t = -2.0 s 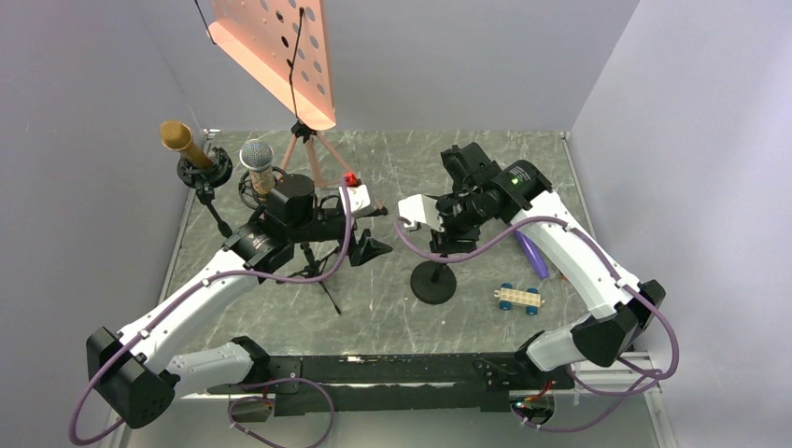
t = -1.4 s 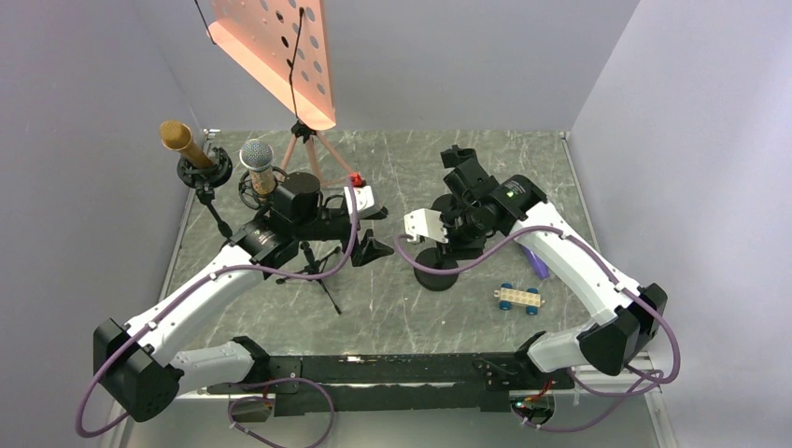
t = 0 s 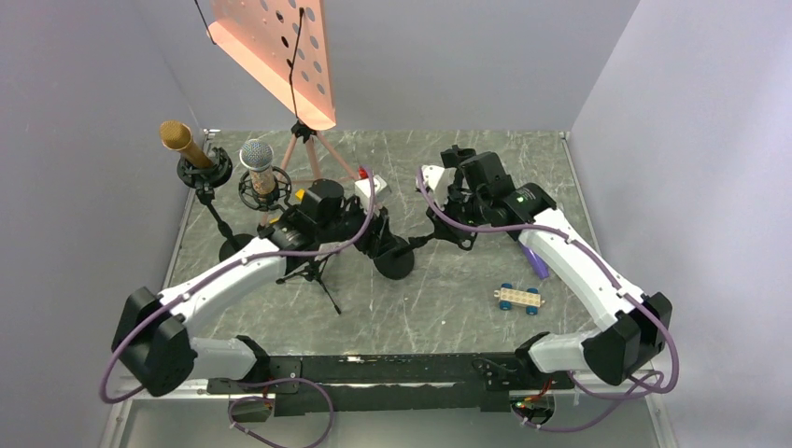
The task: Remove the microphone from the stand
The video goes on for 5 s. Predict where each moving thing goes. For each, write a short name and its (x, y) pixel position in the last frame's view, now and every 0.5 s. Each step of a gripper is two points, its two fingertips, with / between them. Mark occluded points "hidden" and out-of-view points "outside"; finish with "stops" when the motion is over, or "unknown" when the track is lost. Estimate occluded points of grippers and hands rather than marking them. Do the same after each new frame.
black round-base microphone stand: (420, 251) (425, 253) (427, 254) (429, 254) (432, 255) (434, 255) (434, 255) (437, 251) stops
glittery microphone with silver mesh head: (261, 173) (244, 157) (236, 150) stops
robot's left gripper: (387, 229)/(400, 243) (412, 238)/(419, 243) (419, 243)/(424, 246) (419, 245)/(428, 250) (425, 247)/(432, 252) (430, 246)/(434, 249) (434, 248)/(434, 248) (430, 254)/(430, 254) (429, 233)/(426, 262) (401, 231)/(411, 247) (426, 238)/(428, 247)
robot's right gripper: (435, 235)/(439, 227) (446, 242)/(451, 235) (446, 242)/(451, 234) (446, 242)/(452, 235) (451, 247)/(457, 240) (453, 248)/(458, 240) (454, 250)/(459, 243) (449, 248)/(455, 243) (450, 237)/(456, 233) stops

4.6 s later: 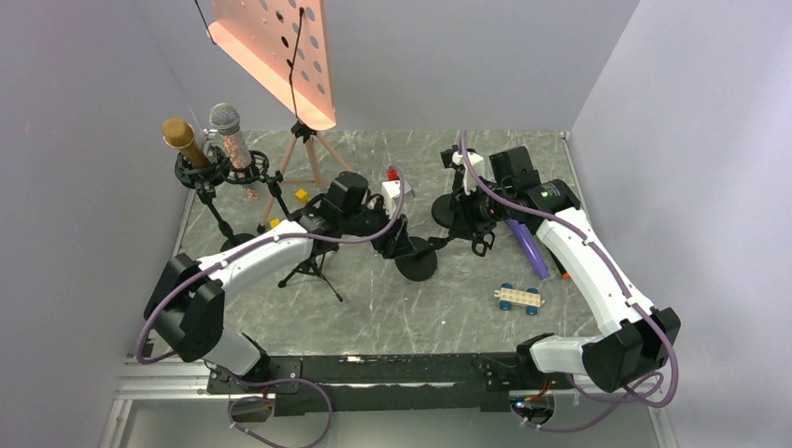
robot's left gripper: (407, 236)/(416, 251) (429, 238)/(430, 245) (435, 240)/(435, 240) (432, 251)/(432, 252) (415, 215)/(413, 241) (415, 228)/(420, 246) (430, 237)/(429, 256) (434, 234)/(433, 248) (438, 241)/(438, 241) stops

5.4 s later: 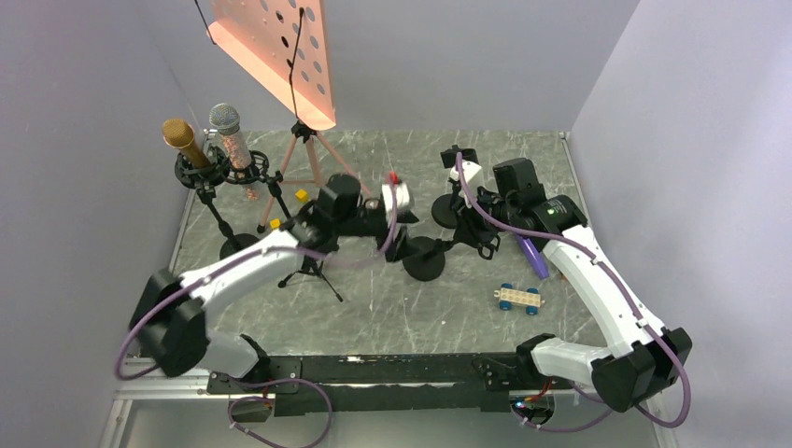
robot's left gripper: (419, 223)/(425, 251) (429, 226)/(424, 249) (437, 231)/(432, 246) (440, 241)/(437, 247) (438, 236)/(436, 244) (437, 241)/(439, 251) (440, 243)/(440, 253) (434, 244)/(434, 245) (435, 243)/(435, 243) (427, 238)/(432, 252) (426, 232)/(422, 255)

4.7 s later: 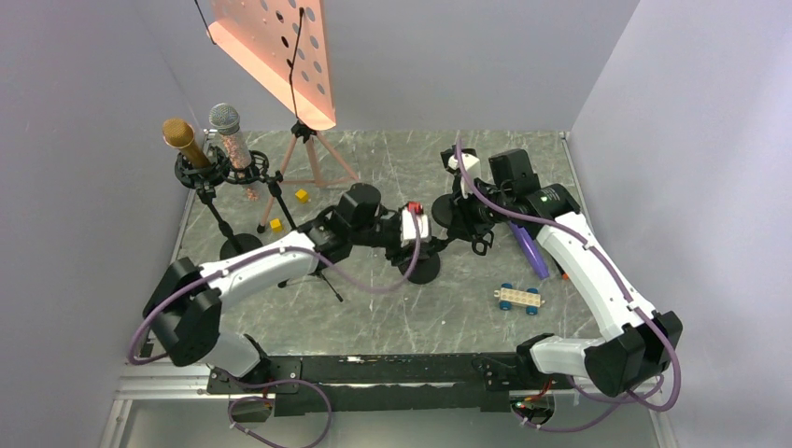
black round-base microphone stand: (442, 248) (442, 246) (442, 246) (443, 245) (446, 247) (458, 241) (469, 242) (471, 249) stops
robot's left gripper: (427, 231)/(429, 255) (432, 226)/(427, 246) (435, 233)/(431, 245) (436, 233)/(433, 241) (445, 239)/(445, 243) (442, 232)/(446, 247) (433, 233)/(437, 256) stops
robot's right gripper: (448, 233)/(454, 228) (447, 232)/(453, 227) (447, 232)/(453, 227) (448, 229)/(454, 225) (456, 231)/(462, 226) (460, 224)/(466, 218) (474, 228)/(480, 221) (467, 240)/(473, 234) (452, 247)/(474, 224) (472, 231)/(484, 219) (474, 244)/(480, 237)

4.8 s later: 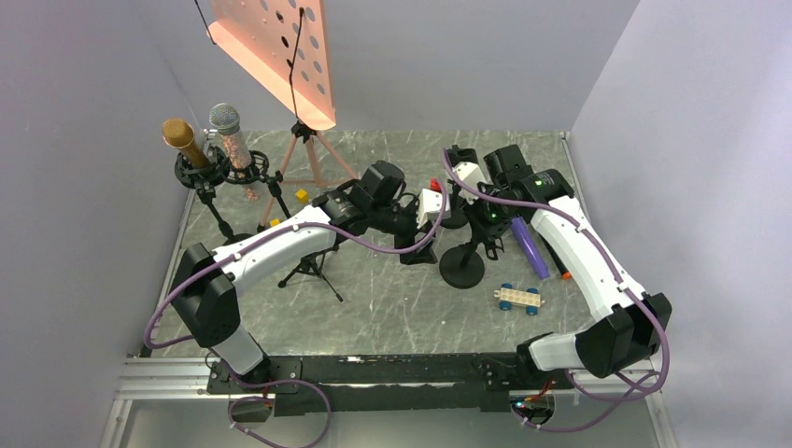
black round-base microphone stand: (469, 252) (467, 257) (467, 257) (478, 245) (497, 223) stops
glittery microphone with silver mesh head: (236, 150) (236, 150) (236, 150) (236, 150) (236, 150) (236, 150) (236, 150) (236, 150) (237, 149) (241, 145) (264, 163)
robot's left gripper: (434, 235)/(437, 261) (435, 234)/(437, 261) (435, 234)/(437, 261) (432, 235)/(435, 262) (432, 236)/(434, 263) (437, 224)/(438, 252) (374, 144)/(386, 199) (229, 129)/(275, 165) (131, 175)/(196, 179) (116, 186)/(184, 187) (149, 175)/(210, 183)
robot's right gripper: (477, 238)/(480, 235) (469, 254)/(485, 235) (459, 267)/(476, 243) (465, 248)/(474, 238) (488, 213)/(499, 206) (493, 171)/(522, 160) (438, 192)/(456, 162) (341, 226)/(354, 193) (292, 219)/(310, 191) (276, 215)/(282, 205) (297, 231)/(298, 230)

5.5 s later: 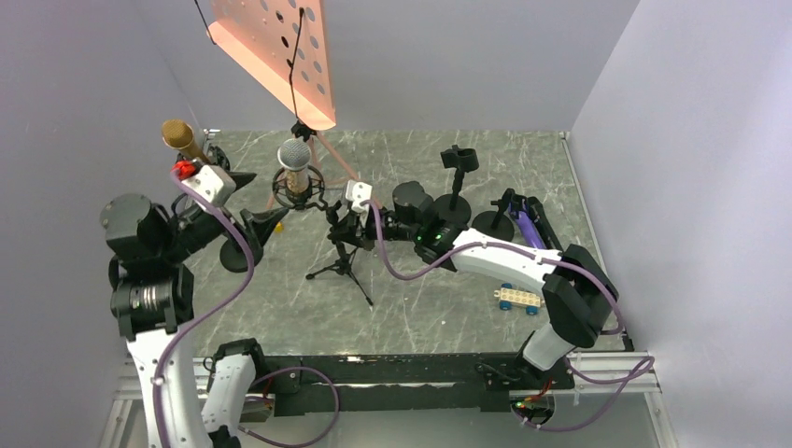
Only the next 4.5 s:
glittery microphone with silver mesh head: (296, 172) (327, 158) (335, 163) (326, 136) (301, 117) (310, 147) (328, 138) (334, 135) (428, 119) (557, 109)
black tripod microphone stand with shock mount: (330, 236) (352, 226) (354, 225) stops
robot's left gripper: (257, 174)/(287, 205) (309, 148)/(329, 179) (338, 151)/(345, 165) (333, 128)/(343, 146) (308, 85)/(320, 112) (319, 135)/(328, 157) (338, 129)/(346, 147) (342, 123)/(350, 139) (323, 111)/(343, 153) (322, 116)/(342, 159)
robot's right gripper: (329, 233)/(330, 231) (349, 228)/(349, 226) (349, 228)/(349, 226) (348, 225)/(348, 223) (354, 238)/(357, 217) (378, 213)/(389, 179) (351, 186)/(360, 151) (329, 170)/(330, 159) (434, 132)/(444, 120) (552, 184)/(566, 181)

